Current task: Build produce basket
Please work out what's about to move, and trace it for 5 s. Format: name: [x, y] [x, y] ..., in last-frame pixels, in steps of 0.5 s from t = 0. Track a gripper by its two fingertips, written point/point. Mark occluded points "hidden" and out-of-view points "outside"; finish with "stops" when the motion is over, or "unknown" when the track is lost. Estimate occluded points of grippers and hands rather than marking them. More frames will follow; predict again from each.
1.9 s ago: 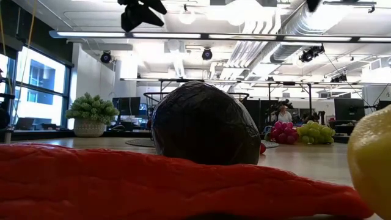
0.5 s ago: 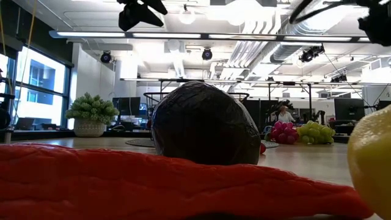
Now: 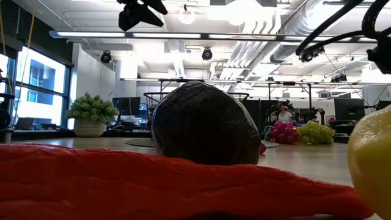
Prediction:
dark round fruit: hidden hidden hidden hidden [222, 51] [220, 66] [221, 83] hidden hidden hidden hidden
robot's left gripper: [164, 26]/[168, 17] [164, 29]/[168, 20] [159, 39]/[164, 34] [153, 46]/[158, 42] [151, 47]/[157, 44] [152, 47]/[157, 44] [152, 47]/[157, 44] [154, 46]/[160, 42] [155, 46]/[164, 38] [165, 35]/[170, 23] [166, 18]/outside
robot's right gripper: outside outside [315, 75]/[329, 85] [237, 53]/[246, 64] [218, 46]/[225, 56] [218, 63]/[224, 70] [217, 82]/[224, 88] [217, 84]/[227, 91] [219, 76]/[229, 84] [226, 61]/[237, 71] [228, 49]/[239, 62]

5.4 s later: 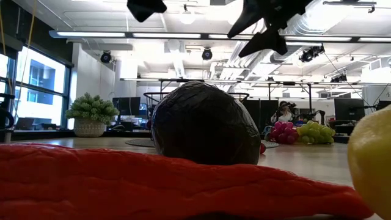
robot's left gripper: [170, 16]/outside [189, 27]/[162, 8] [195, 37]/[170, 28] [211, 80]/[190, 79] [226, 106]/[208, 109] [226, 140]/[208, 151] [222, 150]/[207, 160] [215, 139]/[206, 143] [214, 93]/[207, 93] [209, 69]/[210, 70] [201, 75]/[203, 76]
robot's right gripper: [230, 39]/[239, 55] [231, 36]/[242, 53] [231, 36]/[244, 53] [233, 36]/[247, 53] [234, 37]/[248, 54] [234, 37]/[248, 54] [234, 37]/[248, 54] [235, 40]/[250, 56] [248, 55]/[264, 68] [255, 65]/[272, 75] [255, 69]/[272, 77]

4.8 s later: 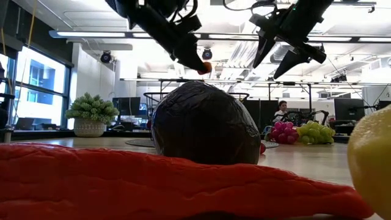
robot's left gripper: [204, 70]/[207, 71] [203, 89]/[205, 89] [203, 97]/[204, 98] [202, 96]/[205, 98] [202, 80]/[205, 81] [190, 57]/[193, 54] [176, 34]/[177, 24] [160, 28]/[161, 15] [156, 35]/[159, 25] [157, 41]/[163, 34] [153, 46]/[160, 40]
robot's right gripper: [255, 68]/[272, 77] [255, 70]/[272, 78] [255, 70]/[272, 79] [253, 64]/[269, 74] [254, 62]/[270, 73] [249, 56]/[266, 70] [248, 54]/[270, 72] [254, 60]/[275, 76] [267, 84]/[285, 86] [280, 98]/[292, 96] [285, 111]/[295, 107]

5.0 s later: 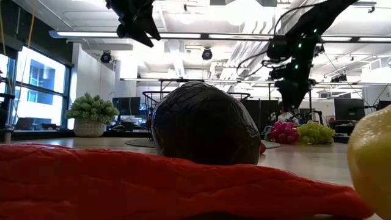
yellow lemon: hidden hidden hidden hidden [292, 109] [266, 78] [242, 68] [234, 83] [234, 94] [235, 97] [236, 98]
robot's left gripper: [153, 46]/[160, 40] [151, 47]/[158, 42] [151, 47]/[158, 42] [151, 47]/[158, 42] [151, 48]/[158, 42] [151, 47]/[158, 43] [151, 47]/[158, 43] [150, 48]/[157, 44] [150, 48]/[157, 44] [148, 49]/[156, 45] [145, 48]/[154, 45]
robot's right gripper: [285, 111]/[295, 107] [293, 128]/[300, 122] [294, 138]/[300, 132] [298, 136]/[301, 134] [292, 117]/[297, 115] [262, 73]/[267, 75] [239, 66]/[244, 71] [230, 82]/[236, 87] [227, 91]/[237, 98] [228, 86]/[239, 94] [230, 66]/[240, 75]

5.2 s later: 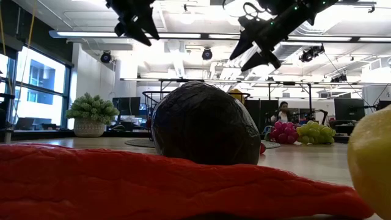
red grape bunch: [227, 143] [227, 143] [227, 143] [227, 143] [227, 143] [227, 143] [225, 143] hidden [185, 85] [184, 66] [178, 65]
robot's left gripper: [150, 45]/[158, 40] [161, 38]/[166, 30] [178, 45]/[178, 38] [195, 76]/[192, 72] [205, 108]/[201, 107] [202, 138]/[198, 140] [202, 138]/[201, 139] [200, 128]/[200, 128] [199, 95]/[199, 95] [197, 51]/[197, 51] [181, 45]/[181, 45]
robot's right gripper: [230, 60]/[240, 70] [232, 45]/[241, 56] [236, 41]/[245, 54] [244, 48]/[254, 60] [245, 48]/[255, 60] [246, 49]/[256, 61] [247, 51]/[258, 63] [248, 52]/[259, 64] [250, 55]/[262, 66] stops

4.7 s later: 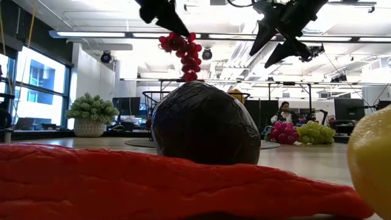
red grape bunch: [184, 53] [173, 72] [167, 94] [167, 103] hidden hidden hidden hidden hidden hidden hidden
robot's left gripper: [191, 39]/[191, 39] [178, 58]/[178, 58] [174, 84]/[174, 84] [171, 92]/[171, 93] [171, 87]/[173, 90] [168, 80]/[171, 84] [159, 57]/[163, 57] [147, 44]/[149, 40] [144, 38]/[144, 32] [140, 30]/[141, 21] [140, 31]/[142, 20]
robot's right gripper: [252, 56]/[263, 67] [252, 57]/[264, 67] [252, 59]/[264, 68] [252, 60]/[265, 69] [251, 59]/[265, 69] [250, 59]/[271, 74] [246, 46]/[267, 68] [235, 30]/[256, 63] outside/[257, 47] outside outside

